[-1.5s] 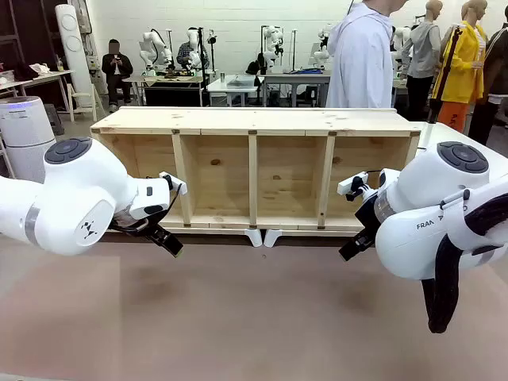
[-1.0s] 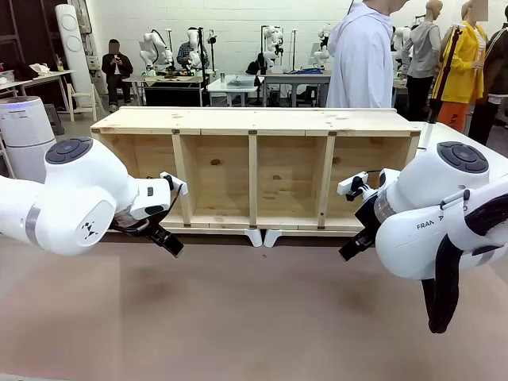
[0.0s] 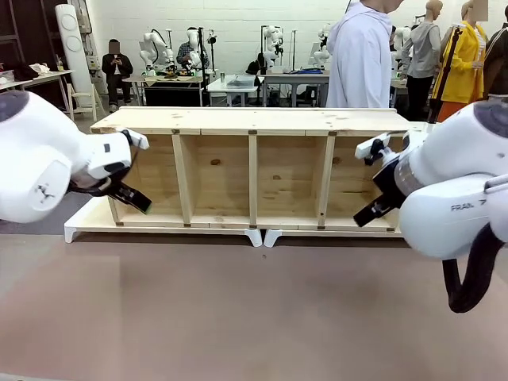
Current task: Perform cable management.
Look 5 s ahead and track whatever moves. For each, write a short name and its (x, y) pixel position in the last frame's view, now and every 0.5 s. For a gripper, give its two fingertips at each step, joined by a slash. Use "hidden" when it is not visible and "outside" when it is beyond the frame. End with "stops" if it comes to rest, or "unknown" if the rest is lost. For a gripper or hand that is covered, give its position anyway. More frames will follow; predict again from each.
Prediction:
black power cable with plug: hidden hidden (427, 149) (434, 156) (326, 120) (218, 83) hidden hidden hidden hidden hidden
robot's left gripper: (158, 218)/(131, 204) (123, 190)/(92, 172) (76, 160)/(37, 139) (32, 148)/outside (40, 153)/outside stops
robot's right gripper: (383, 211)/(355, 228) (406, 186)/(370, 202) (457, 170)/(408, 185) (506, 169)/(446, 183) stops

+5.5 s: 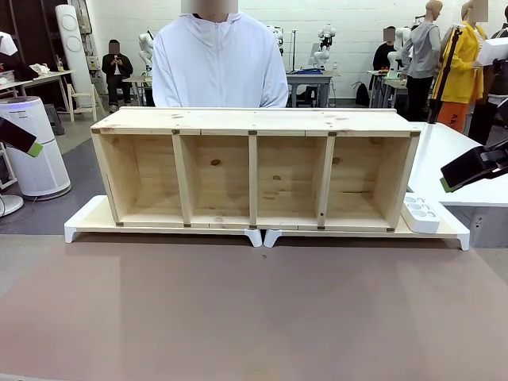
black power cable with plug: hidden (203, 238) (200, 246) (198, 257) (194, 272) (192, 279) stops
robot's right gripper: (505, 169)/(444, 183) (505, 169)/(444, 183) (505, 169)/(444, 183) (505, 169)/(444, 183) (505, 169)/(444, 183) (505, 169)/(444, 183) (505, 169)/(444, 183) (505, 169)/(444, 183) (429, 161)/(381, 180) (350, 156)/(310, 174) (296, 182)/(257, 197)

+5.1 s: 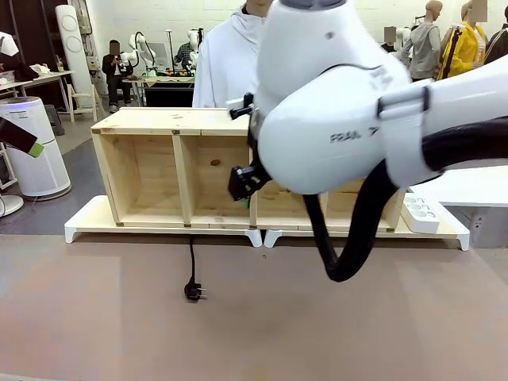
robot's right gripper: (288, 186)/(249, 201) (256, 212)/(218, 227) (240, 229)/(203, 245) (232, 232)/(196, 246) (229, 237)/(193, 250) (211, 244)/(173, 250) (213, 244)/(176, 251) (213, 244)/(176, 251) (215, 247)/(179, 255) (215, 256)/(178, 263) (217, 265)/(181, 271)

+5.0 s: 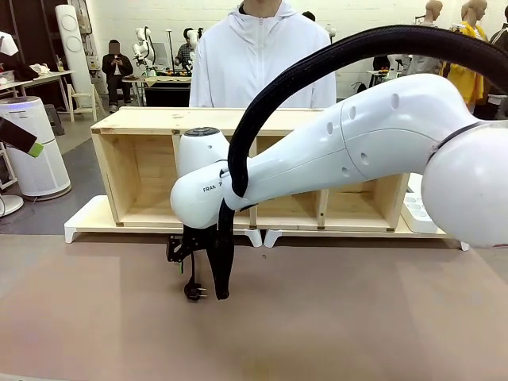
black power cable with plug: (192, 279) (192, 279) (192, 279) (192, 279) (198, 278) (204, 277) (206, 276) (206, 276) (207, 281) (211, 291) (225, 301)
robot's right gripper: (217, 265)/(181, 271) (216, 269)/(181, 274) (218, 273)/(183, 278) (218, 276)/(188, 281) (211, 280)/(197, 282) (205, 281)/(204, 281) (207, 281)/(202, 281) (207, 281)/(202, 282) (207, 281)/(202, 282) (208, 302)/(203, 303) (227, 325)/(221, 326)

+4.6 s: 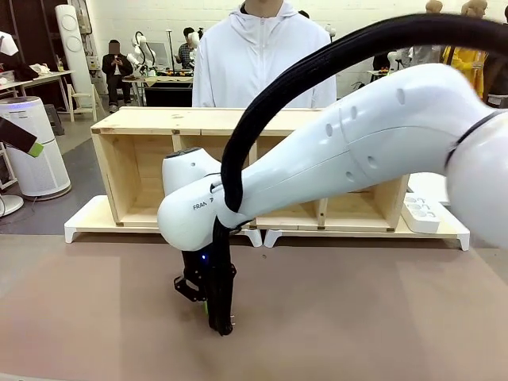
black power cable with plug: (212, 294) (228, 303) (244, 310) (257, 311) (264, 308) (292, 285) (325, 263) (368, 244) (379, 230) (376, 207) (374, 192)
robot's right gripper: (210, 307)/(205, 309) (231, 328)/(225, 329) (254, 341)/(248, 341) (267, 344)/(261, 343) (269, 345)/(262, 344) (292, 298)/(286, 297) (346, 287)/(339, 284) (451, 260)/(443, 257) (470, 239)/(462, 236) (471, 201)/(464, 198) (468, 162)/(462, 160)

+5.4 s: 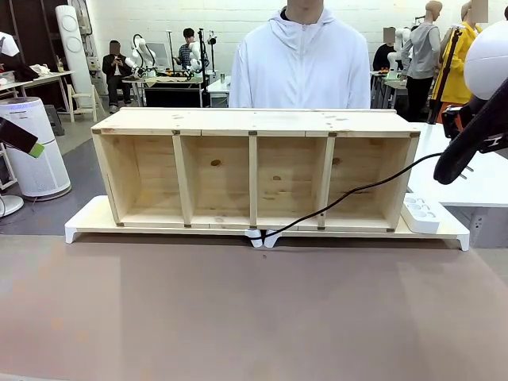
black power cable with plug: (366, 187) (368, 187) (378, 186) (380, 188) (372, 199) (369, 203) (368, 210) (366, 222) stops
robot's right gripper: (457, 157)/(451, 155) (459, 158)/(453, 155) (487, 157)/(481, 155) (498, 125)/(492, 125) (473, 137)/(467, 136) (472, 135)/(466, 134) (461, 141)/(455, 140) (454, 143)/(449, 142) stops

